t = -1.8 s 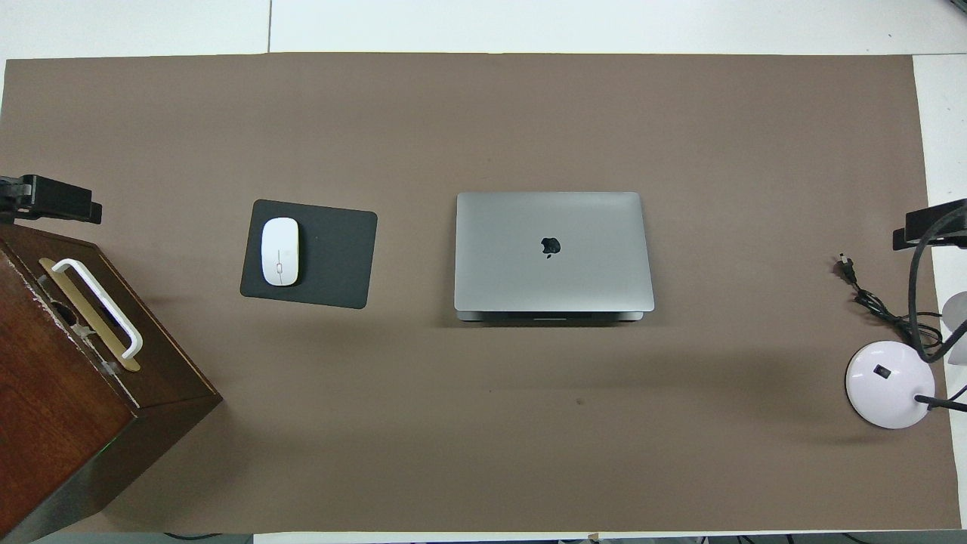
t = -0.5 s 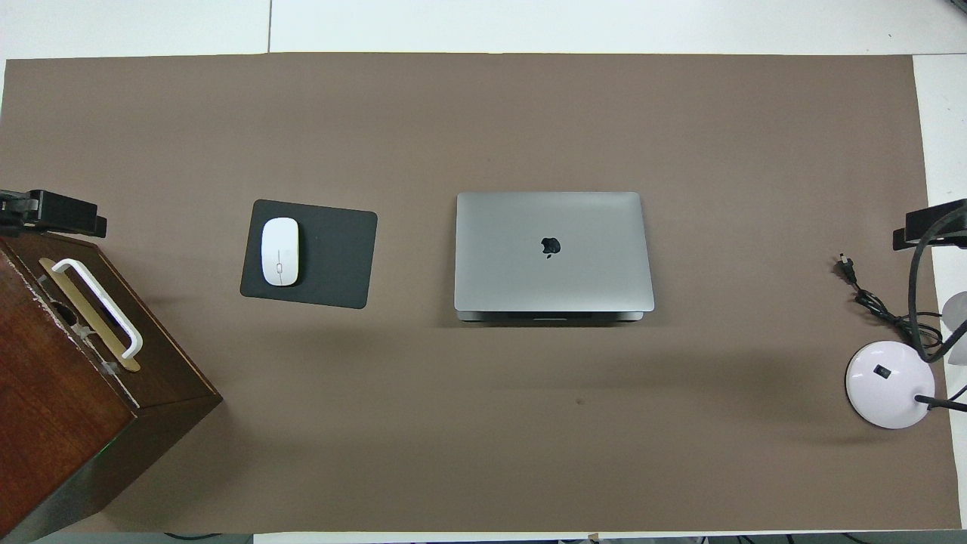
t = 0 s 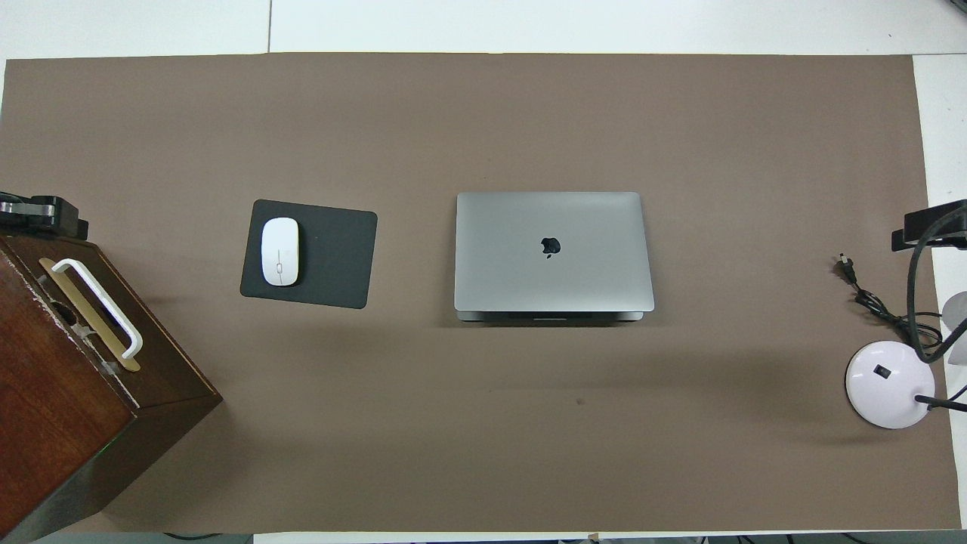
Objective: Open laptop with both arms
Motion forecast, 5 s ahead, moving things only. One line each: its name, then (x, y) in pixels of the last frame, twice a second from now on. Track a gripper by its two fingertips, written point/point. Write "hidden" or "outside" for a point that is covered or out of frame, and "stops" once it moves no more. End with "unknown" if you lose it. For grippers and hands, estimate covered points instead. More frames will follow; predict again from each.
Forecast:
robot's left gripper: (79, 229)/(44, 230) (69, 226)/(68, 226) (178, 235)/(177, 235) (275, 272)/(274, 272) (347, 307)/(347, 307) (391, 334)/(391, 334) (432, 339)/(431, 338) (450, 345)/(450, 345) (454, 337)/(454, 337) (457, 325)/(457, 324) (463, 314)/(462, 314)
robot's right gripper: outside/(900, 240) (950, 223)/(874, 212) (804, 241)/(750, 215) (652, 254)/(609, 226) (555, 277)/(518, 251) (543, 306)/(520, 269) (563, 322)/(546, 282) (560, 329)/(542, 290) stops

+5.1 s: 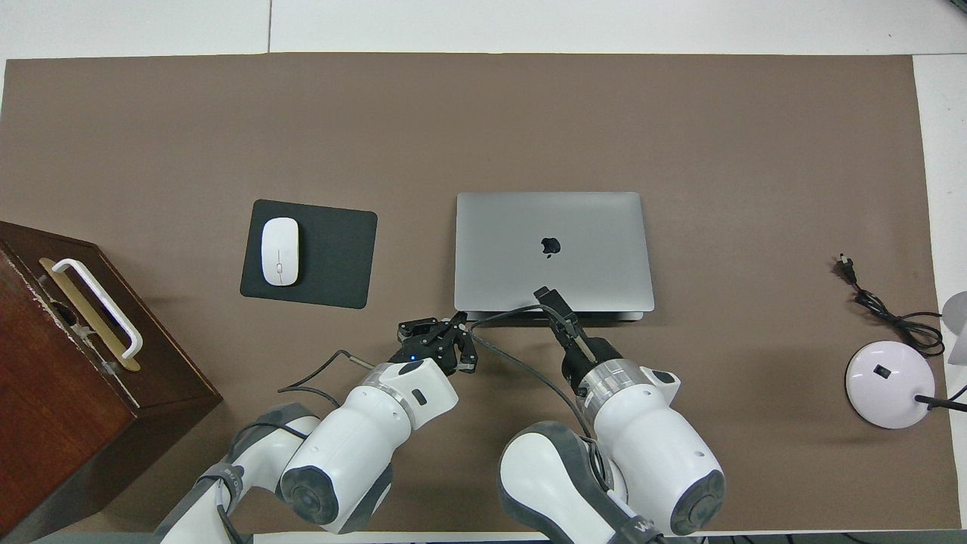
robot's right gripper: (560, 331)/(540, 292) (561, 330)/(541, 292) (561, 330)/(541, 292) (560, 329)/(540, 291) (560, 329)/(540, 290) (561, 328)/(541, 289) (560, 311)/(541, 271) (556, 311)/(536, 271) (553, 320)/(533, 281) (569, 309)/(550, 270) (565, 305)/(546, 265)

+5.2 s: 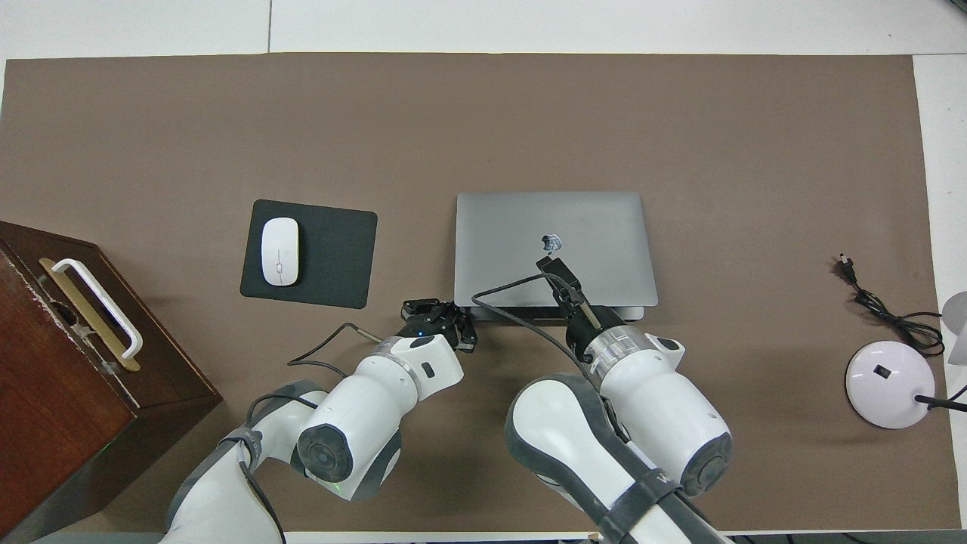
robot's right gripper: (562, 302)/(542, 262) (554, 290)/(536, 249) (557, 278)/(533, 241) (556, 275)/(529, 240) (550, 278)/(522, 244) (546, 283)/(514, 251) (563, 290)/(524, 263) (569, 283)/(529, 255) (583, 267)/(540, 238) (595, 255)/(550, 226) (610, 241)/(563, 212)

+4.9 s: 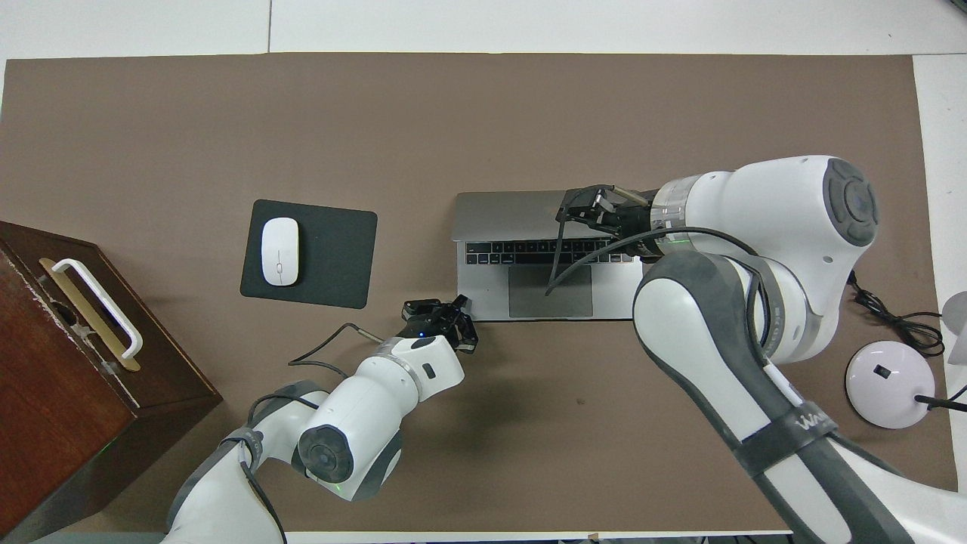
robot's left gripper: (464, 297)/(463, 296) (464, 297)/(463, 296) (464, 297)/(463, 296) (464, 297)/(463, 297) (464, 297)/(464, 297) (464, 297)/(464, 297) (464, 297)/(464, 297) (464, 297)/(464, 297) (467, 298)/(467, 298) (478, 292)/(477, 292) (447, 286)/(446, 285)
robot's right gripper: (608, 243)/(561, 214) (623, 229)/(575, 201) (626, 215)/(576, 188) (642, 197)/(589, 171) (655, 188)/(601, 163) (664, 174)/(609, 149) (667, 171)/(612, 146) (676, 170)/(619, 148) (779, 178)/(713, 171) (881, 183)/(806, 187) (910, 180)/(833, 190)

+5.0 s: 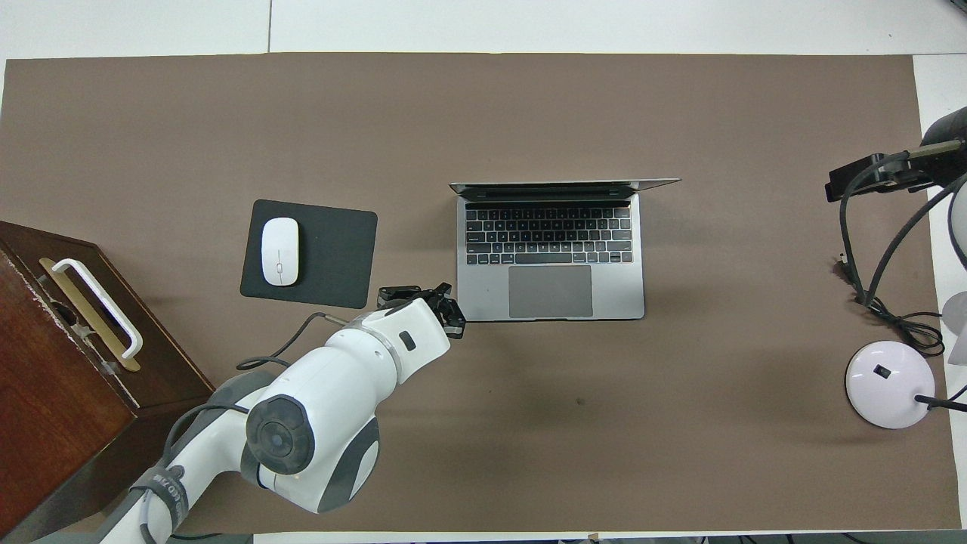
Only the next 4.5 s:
robot's left gripper: (447, 285)/(447, 285) (402, 282)/(401, 282) (312, 286)/(311, 285) (214, 274)/(174, 272) (134, 262)/(54, 265) (66, 232)/outside (86, 230)/(4, 236) (94, 234)/(12, 240) (93, 237)/(12, 243) (84, 240)/outside
robot's right gripper: (909, 180)/(833, 190) (940, 186)/(860, 196) outside/(896, 248) outside/(889, 256) outside/(885, 256) outside/(891, 247) stops

